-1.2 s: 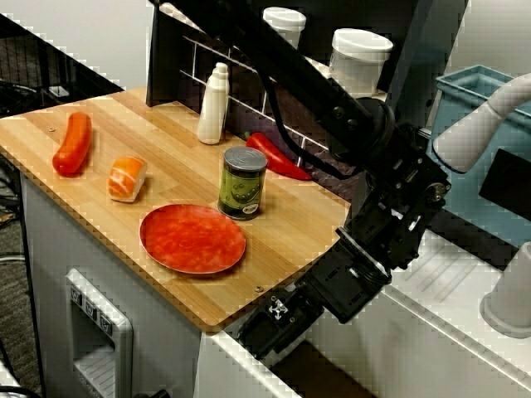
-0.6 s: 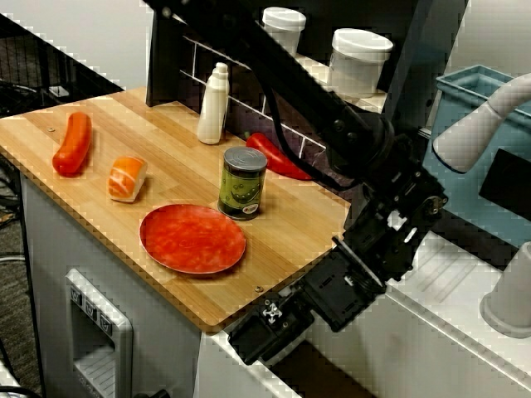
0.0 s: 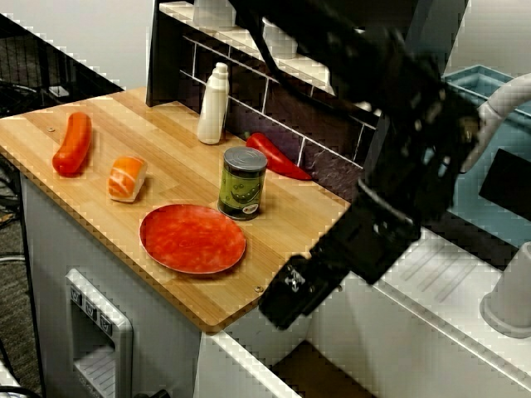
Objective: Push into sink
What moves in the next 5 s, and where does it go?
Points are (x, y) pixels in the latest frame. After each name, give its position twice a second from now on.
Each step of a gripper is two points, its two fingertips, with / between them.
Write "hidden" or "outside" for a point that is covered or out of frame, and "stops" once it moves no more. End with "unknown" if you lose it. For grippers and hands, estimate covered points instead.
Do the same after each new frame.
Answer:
salmon sushi piece: (127, 179) (127, 179) (127, 179) (127, 179) (127, 179) (127, 179) (127, 179) (127, 179) (121, 181) (114, 184) (110, 186)
black robot gripper: (270, 319)/(297, 307) (249, 274)/(274, 252) (209, 226)/(238, 206) (177, 199)/(209, 182) (160, 192)/(194, 177) (153, 183)/(186, 173) (151, 170)/(183, 164) (150, 156)/(181, 155) (146, 160)/(174, 159) (140, 169)/(166, 166) (145, 175)/(165, 170)

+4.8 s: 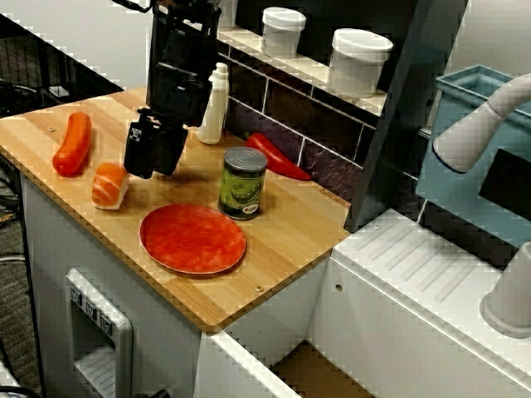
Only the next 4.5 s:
green can: (242, 183) (242, 183) (242, 183) (242, 183) (242, 183) (242, 183) (242, 183) (252, 190) (299, 225) (329, 352)
black robot gripper: (137, 174)/(162, 171) (157, 177)/(169, 169) (172, 186)/(177, 172) (175, 193)/(180, 177) (170, 196)/(182, 177) (187, 171)/(199, 156) (194, 167)/(207, 154) (198, 180)/(216, 171) (229, 237)/(256, 232) (255, 307)/(285, 307)

